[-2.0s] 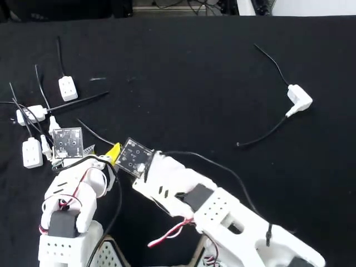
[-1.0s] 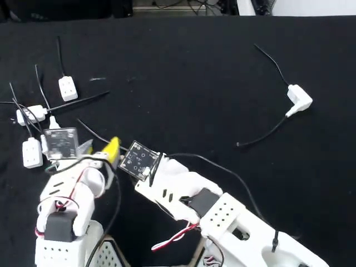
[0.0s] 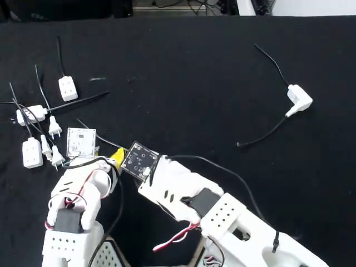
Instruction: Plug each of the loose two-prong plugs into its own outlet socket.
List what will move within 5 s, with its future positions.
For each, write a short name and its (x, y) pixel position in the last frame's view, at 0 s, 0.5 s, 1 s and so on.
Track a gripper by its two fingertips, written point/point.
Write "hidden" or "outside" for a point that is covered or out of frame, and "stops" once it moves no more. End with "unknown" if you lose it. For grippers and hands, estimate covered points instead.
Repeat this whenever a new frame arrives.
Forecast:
white two-prong plug with black cord: hidden hidden hidden hidden (132, 167) (134, 166) (135, 165) (136, 165) (136, 163) (137, 161) (137, 159)
left gripper: (100, 147)/(122, 147) (87, 143)/(110, 140) (100, 145)/(124, 146) (103, 145)/(127, 147) (103, 145)/(126, 146) (103, 144)/(125, 146) (103, 144)/(126, 146) (103, 144)/(126, 146) (96, 145)/(119, 145) (86, 145)/(110, 144) (77, 146)/(101, 143)
right gripper: (132, 172)/(137, 165) (131, 172)/(137, 165) (131, 172)/(137, 165) (131, 172)/(137, 164) (131, 171)/(137, 164) (132, 171)/(138, 163) (133, 170)/(139, 162) (133, 170)/(139, 162) (134, 168)/(140, 160) (135, 166)/(140, 158) (136, 164)/(141, 156)

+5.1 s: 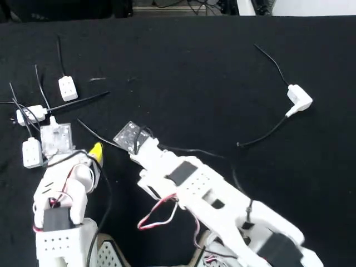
white two-prong plug with black cord: (137, 159) hidden hidden hidden hidden hidden (162, 134) (161, 132) (161, 129) (161, 130) (164, 130)
left gripper: (75, 146)/(99, 143) (86, 134)/(107, 132) (94, 126)/(114, 126) (94, 145)/(113, 147) (94, 154)/(114, 157) (96, 161)/(115, 163) (97, 168)/(117, 170) stops
right gripper: (136, 164)/(141, 156) (147, 157)/(153, 150) (158, 151)/(164, 144) (163, 146)/(171, 139) (163, 142)/(170, 137) (160, 140)/(168, 134) (158, 137)/(166, 132) (157, 135)/(165, 130) (156, 132)/(164, 127) (156, 133)/(165, 129) (159, 133)/(167, 129)

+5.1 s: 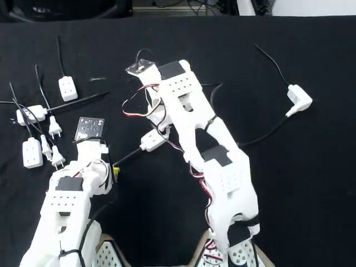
white outlet socket with black cord: (154, 139) (152, 139) (151, 139) (150, 139) (147, 140) (144, 145) stops
white two-prong plug with black cord: (164, 130) (161, 130) (158, 130) (156, 129) (155, 132) (161, 140) (164, 137) (170, 149) (169, 159) (171, 164) (167, 161)
right gripper: (159, 133)/(167, 129) (156, 133)/(164, 128) (153, 133)/(162, 128) (151, 133)/(160, 127) (151, 136)/(159, 130) (155, 143)/(162, 137) (157, 140)/(164, 133) (164, 153)/(171, 145) (166, 163)/(173, 156) (168, 168)/(175, 160) (165, 165)/(171, 158)

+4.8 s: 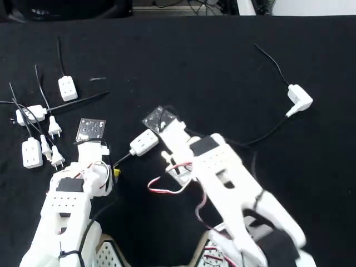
white two-prong plug with black cord: (169, 159) (165, 164) (167, 167) hidden hidden hidden hidden hidden hidden (140, 167) (140, 167)
left gripper: (98, 169)/(118, 171) (98, 169)/(118, 171) (98, 169)/(118, 171) (97, 159)/(119, 160) (97, 150)/(121, 150) (99, 145)/(124, 146) (104, 145)/(127, 148) (107, 146)/(131, 150) (91, 142)/(115, 142) (109, 143)/(132, 147) (109, 142)/(132, 146)
right gripper: (166, 163)/(173, 156) (162, 169)/(169, 161) (164, 171)/(171, 164) (157, 168)/(164, 160) (151, 164)/(157, 156) (146, 163)/(153, 155) (143, 163)/(149, 156) (142, 164)/(149, 156) (143, 165)/(150, 158) (137, 173)/(144, 165) (137, 172)/(144, 165)

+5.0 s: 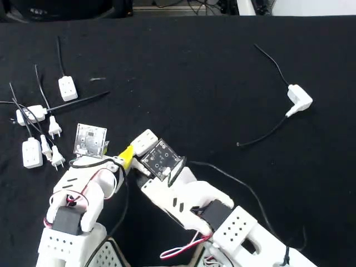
white two-prong plug with black cord: (140, 167) (141, 168) (140, 168) (157, 157) hidden (151, 133) (152, 129) stops
left gripper: (109, 142)/(132, 146) (109, 143)/(132, 147) (106, 146)/(130, 148) (86, 157)/(107, 157) (87, 169)/(106, 172) (90, 170)/(110, 173) stops
right gripper: (137, 172)/(144, 165) (138, 173)/(145, 165) (138, 173)/(145, 165) (154, 162)/(161, 155) (153, 144)/(160, 137) (147, 137)/(154, 130) (148, 133)/(156, 127) stops

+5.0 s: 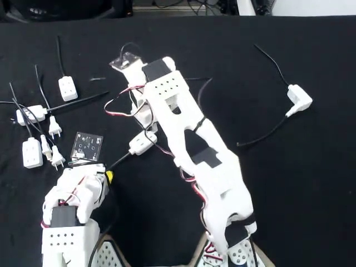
white outlet socket with black cord: (142, 142) (142, 142) (140, 144) (139, 144) (139, 144) (139, 144) (139, 143) (140, 144) (142, 147) (145, 151) (148, 151)
white two-prong plug with black cord: (152, 129) (151, 130) (147, 133) (145, 134) (143, 136) (145, 136) (150, 132) hidden hidden hidden (163, 160)
left gripper: (90, 170)/(110, 173) (90, 170)/(110, 173) (90, 170)/(110, 173) (90, 170)/(110, 174) (91, 171)/(111, 174) (90, 171)/(110, 175) (90, 171)/(110, 175) (82, 170)/(102, 172) (64, 167)/(84, 164) (57, 170)/(76, 164) (57, 170)/(76, 164)
right gripper: (147, 132)/(155, 126) (146, 133)/(155, 128) (142, 136)/(150, 131) (140, 138)/(148, 132) (138, 139)/(147, 133) (137, 133)/(148, 127) (137, 117)/(153, 109) (139, 143)/(152, 132) (149, 157)/(150, 141) (154, 159)/(153, 147) (158, 158)/(157, 148)

